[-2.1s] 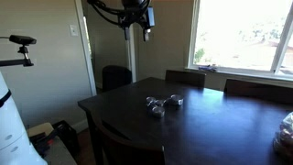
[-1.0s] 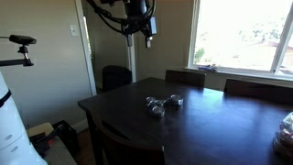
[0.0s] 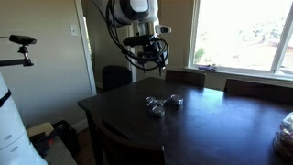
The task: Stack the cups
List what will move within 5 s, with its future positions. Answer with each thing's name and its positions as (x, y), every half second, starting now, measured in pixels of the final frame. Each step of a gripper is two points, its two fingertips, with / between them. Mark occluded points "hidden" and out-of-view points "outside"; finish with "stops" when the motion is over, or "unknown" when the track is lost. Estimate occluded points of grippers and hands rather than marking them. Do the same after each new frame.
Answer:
gripper: (162, 75)/(147, 73) (159, 83)/(144, 81) (156, 97)/(142, 94) (157, 101)/(144, 98) (158, 100)/(146, 97) (163, 99)/(151, 96) (168, 102)/(158, 98) (170, 103)/(161, 99) (170, 107)/(161, 103) (168, 107)/(163, 104) (166, 106)/(165, 105)

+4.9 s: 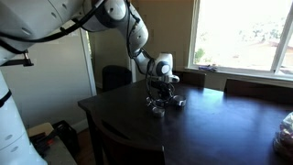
small metal measuring cup: (162, 102) (162, 102) (162, 101) (162, 101) (162, 101) (162, 101) (162, 101) (162, 101) (163, 100) (160, 99) (155, 98)
gripper: (166, 106)/(165, 105) (165, 103)/(165, 103) (163, 95)/(162, 95) (163, 97)/(159, 96) (163, 101)/(155, 97) (165, 100)/(159, 96) (167, 104)/(162, 99) (165, 105)/(162, 103) (164, 103)/(164, 103) (164, 99)/(163, 98) (157, 97)/(157, 97)

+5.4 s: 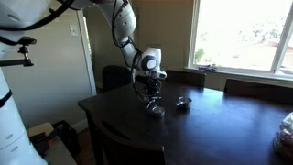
gripper: (151, 101)/(151, 100) (152, 98)/(152, 98) (153, 97)/(153, 97) (154, 98)/(153, 98) (155, 99)/(155, 99) (157, 100)/(153, 99) (158, 101)/(153, 99) (158, 101)/(153, 99) (159, 101)/(152, 98) (162, 99)/(153, 95) (170, 93)/(160, 90)

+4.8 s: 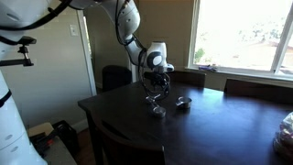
large metal measuring cup: (184, 103) (184, 103) (184, 103) (184, 103) (183, 103) (183, 103) (177, 104) (170, 107) (162, 109) stops
medium metal measuring cup: (159, 111) (159, 111) (159, 111) (159, 111) (159, 111) (159, 111) (159, 111) (154, 112) (149, 112) stops
smallest metal measuring cup: (150, 101) (150, 101) (150, 101) (150, 101) (150, 101) (150, 101) (150, 101) (147, 103) (145, 105) stops
gripper: (166, 95)/(156, 91) (177, 93)/(166, 90) (183, 96)/(172, 95) (185, 99)/(174, 98) (183, 103)/(171, 102) (180, 104)/(169, 103) (174, 107)/(163, 105) (166, 110)/(154, 108) (159, 114)/(147, 112) (159, 110)/(146, 108) (158, 103)/(146, 101)

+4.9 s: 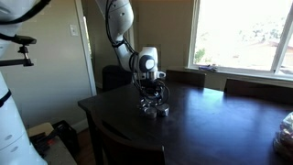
gripper: (158, 104)/(146, 102) (154, 96)/(142, 93) (151, 95)/(140, 91) (150, 98)/(140, 93) (151, 100)/(144, 96) (152, 104)/(145, 98) (151, 104)/(147, 100) (152, 103)/(149, 100) (152, 104)/(148, 100) (150, 103)/(148, 101) (149, 107)/(144, 102)

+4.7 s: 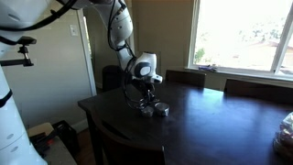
medium metal measuring cup: (146, 111) (146, 111) (146, 111) (146, 111) (143, 109) (140, 108) stops
small metal measuring cup: (147, 102) (146, 101) (145, 101) (144, 101) (142, 99) (141, 98) stops
smallest metal measuring cup: (143, 105) (143, 105) (142, 104) (142, 104) (140, 102) (138, 101) stops
gripper: (149, 105)/(146, 102) (149, 107)/(143, 102) (147, 106)/(145, 104) (145, 105)/(145, 105) (140, 103)/(139, 103) (141, 98)/(140, 97) (143, 91)/(143, 91) (142, 100)/(139, 97) (143, 105)/(136, 98) (143, 106)/(138, 100) (142, 107)/(140, 104)

